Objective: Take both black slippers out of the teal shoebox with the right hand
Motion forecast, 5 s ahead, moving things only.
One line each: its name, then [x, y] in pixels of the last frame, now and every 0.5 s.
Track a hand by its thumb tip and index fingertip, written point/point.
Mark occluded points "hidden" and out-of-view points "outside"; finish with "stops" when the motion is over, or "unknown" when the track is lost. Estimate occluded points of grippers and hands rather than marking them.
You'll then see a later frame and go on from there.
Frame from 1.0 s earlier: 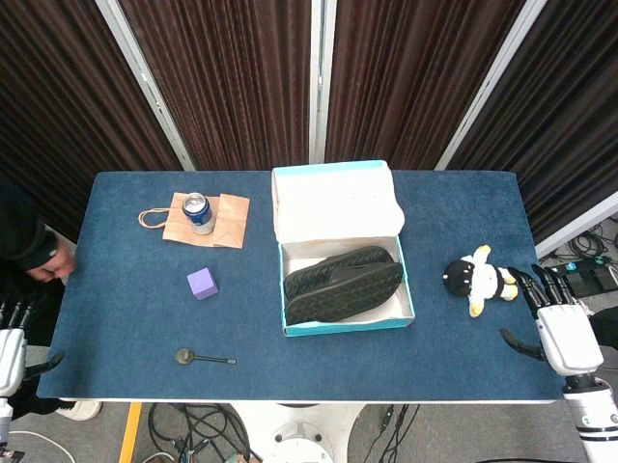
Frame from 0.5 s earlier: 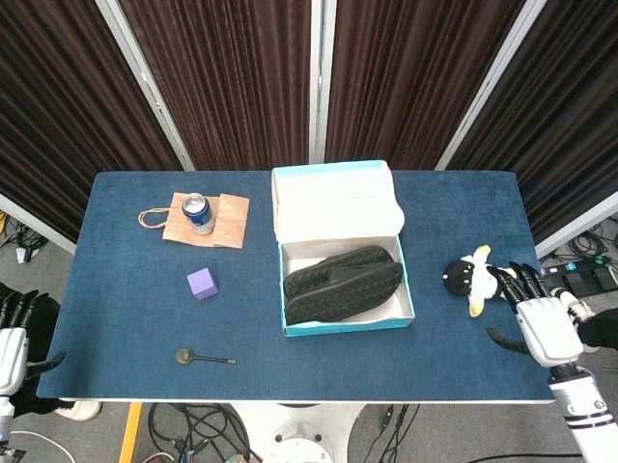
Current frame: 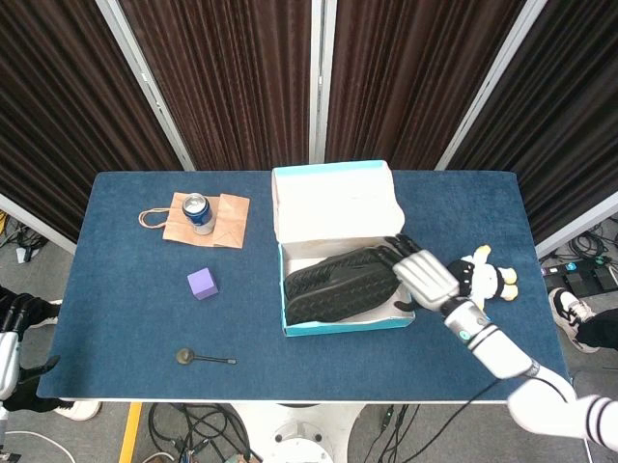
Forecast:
black slipper: [345, 293] [339, 296] [333, 286] [329, 302] [312, 363] [285, 356] [274, 347] stops
right robot hand: [394, 304]/[372, 250] [340, 301]/[318, 261] [347, 295]/[329, 260] [353, 308]/[334, 273] [327, 360]/[304, 339] [314, 365]/[274, 335] [308, 334]/[268, 297] [328, 296]/[293, 244] [331, 294]/[297, 248] [327, 293]/[293, 249] [331, 295]/[298, 256]

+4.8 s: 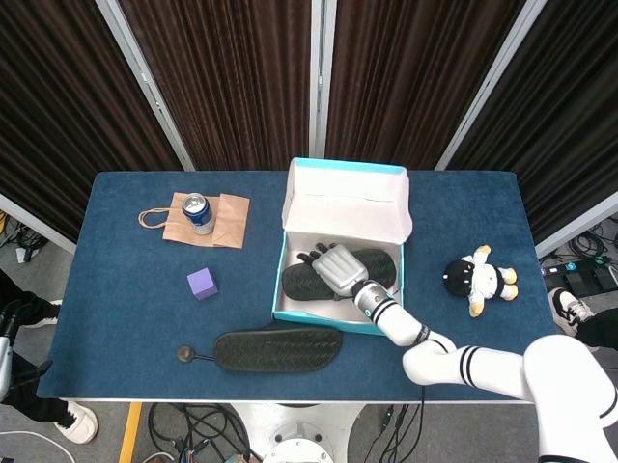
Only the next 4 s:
black slipper: [339, 275] [340, 281] [327, 260] [363, 268] [401, 283] [429, 297] [421, 310] [417, 327] [413, 329]
left robot hand: [52, 361]/[30, 303] [54, 361]/[31, 304] [53, 360]/[31, 303] [54, 359]/[32, 301] [56, 358]/[35, 300] [59, 358]/[38, 299] [63, 358]/[43, 299] [65, 356]/[48, 298] [70, 355]/[55, 296]
right robot hand: [334, 298]/[297, 256] [325, 291]/[298, 257] [320, 276]/[300, 245] [379, 297]/[356, 264] [418, 312]/[398, 280] [447, 327]/[427, 297] [433, 338]/[412, 314] [447, 348]/[415, 309] [478, 323]/[469, 279]

